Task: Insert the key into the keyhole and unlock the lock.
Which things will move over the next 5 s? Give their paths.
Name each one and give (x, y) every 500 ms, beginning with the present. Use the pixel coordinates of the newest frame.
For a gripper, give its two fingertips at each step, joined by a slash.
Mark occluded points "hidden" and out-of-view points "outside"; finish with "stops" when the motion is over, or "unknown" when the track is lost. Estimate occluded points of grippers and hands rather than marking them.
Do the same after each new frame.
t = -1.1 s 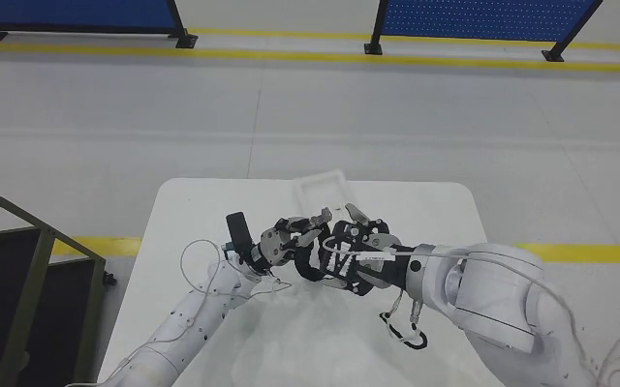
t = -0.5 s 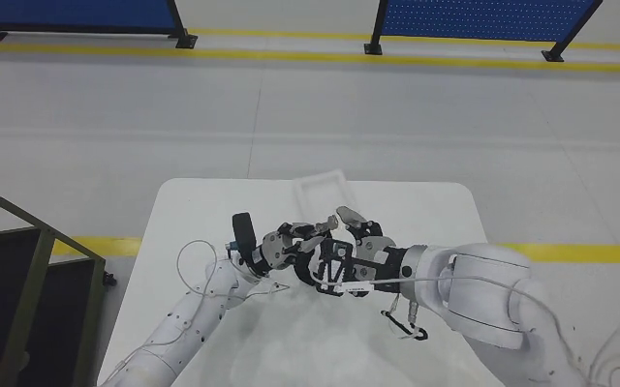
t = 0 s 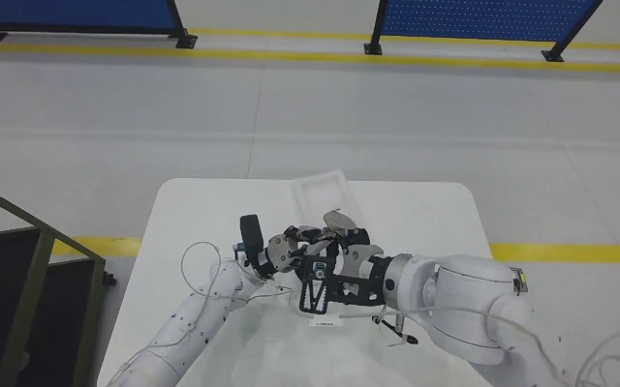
black chain lock: (318, 258) (317, 258) (317, 257) (317, 258) (318, 260) (319, 262) (322, 266) (325, 268) stops
small metal key: (330, 231) (328, 231) (328, 231) (330, 232) (332, 235) (333, 239) (335, 247) (337, 250) stops
left gripper: (325, 231)/(330, 241) (322, 231)/(328, 241) (322, 230)/(329, 240) (324, 231)/(331, 241) (325, 235)/(333, 245) (327, 239)/(334, 250) (329, 245)/(336, 255) (333, 248)/(341, 260) (334, 250)/(343, 262) stops
right gripper: (325, 215)/(323, 274) (327, 210)/(324, 271) (326, 212)/(326, 276) (327, 217)/(330, 281) (328, 216)/(337, 275) (327, 220)/(345, 265) (330, 241)/(344, 258) (329, 247)/(339, 254) stops

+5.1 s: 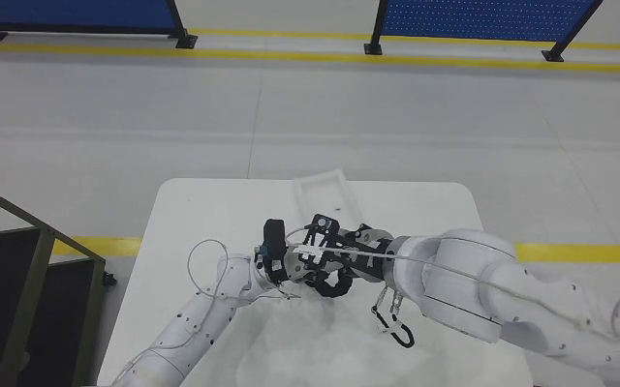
black chain lock: (327, 272) (330, 282) (331, 290) (327, 295) (323, 296) stops
small metal key: (339, 253) (337, 254) (339, 264) (343, 299) (345, 318) stops
left gripper: (335, 253)/(343, 265) (335, 253)/(342, 263) (336, 262)/(342, 273) (336, 287)/(338, 308) (323, 257)/(323, 310) (295, 188)/(295, 252) (271, 145)/(274, 214) (269, 137)/(272, 206) stops
right gripper: (332, 246)/(336, 257) (330, 226)/(329, 272) (346, 209)/(331, 275) (370, 211)/(349, 266) (376, 208)/(353, 270) (369, 196)/(356, 262) (378, 150)/(370, 219) (380, 133)/(373, 202) stops

